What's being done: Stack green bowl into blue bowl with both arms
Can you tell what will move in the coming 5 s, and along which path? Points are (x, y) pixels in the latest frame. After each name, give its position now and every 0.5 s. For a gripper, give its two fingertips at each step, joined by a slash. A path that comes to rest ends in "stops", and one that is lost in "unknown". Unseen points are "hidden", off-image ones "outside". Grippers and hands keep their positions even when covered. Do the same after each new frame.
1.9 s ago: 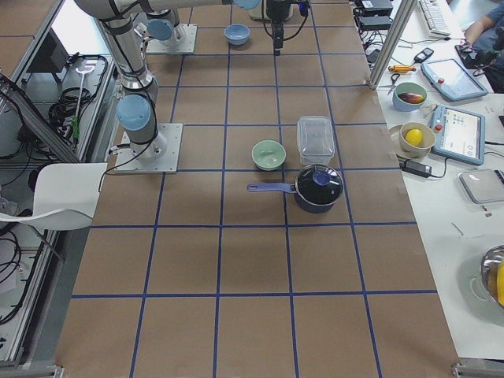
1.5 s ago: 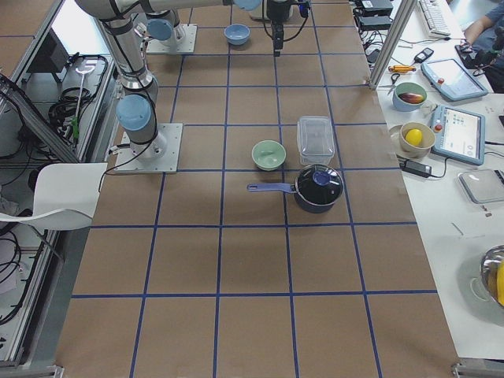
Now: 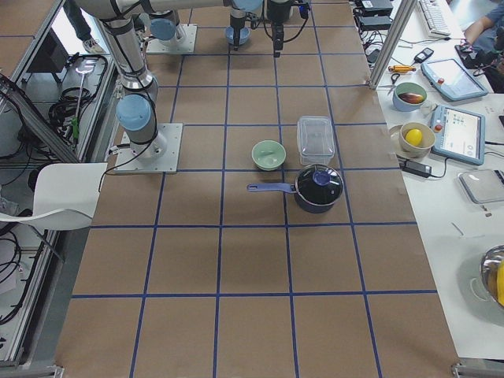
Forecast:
blue bowl: (237, 34) (251, 40) (264, 45) (277, 51) (280, 61) (283, 71) (284, 77) stops
left gripper: (236, 49)/(237, 41) (252, 50)/(252, 44) (267, 52)/(268, 47) (282, 54)/(282, 50) (288, 58)/(286, 52) (293, 62)/(291, 55) (296, 64)/(293, 57) outside outside outside outside
right gripper: (277, 57)/(277, 51) (277, 58)/(277, 52) (277, 59)/(277, 52) (277, 59)/(277, 53) (277, 59)/(277, 53) (277, 60)/(277, 53) (276, 77)/(276, 71) (272, 118)/(272, 111) (268, 159)/(268, 151) (269, 165)/(269, 158) (270, 162)/(270, 157)

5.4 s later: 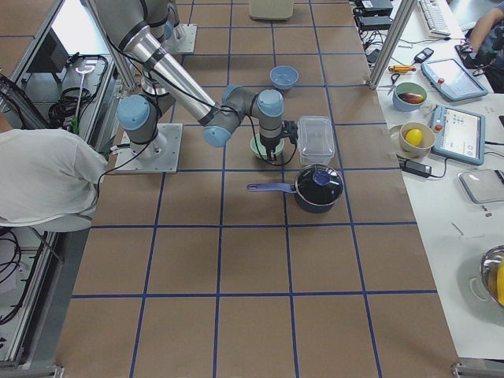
green bowl: (267, 146) (275, 115) (282, 83) (287, 64) (287, 68) (286, 71) (285, 73) stops
right gripper: (271, 160)/(271, 156) (275, 127)/(276, 123) (280, 94)/(280, 90) (283, 75)/(284, 71) (283, 78)/(284, 74) (282, 76)/(283, 72) (280, 71)/(281, 66) (278, 66)/(279, 60) (276, 64)/(277, 57) (273, 64)/(274, 57) (271, 64)/(272, 57)

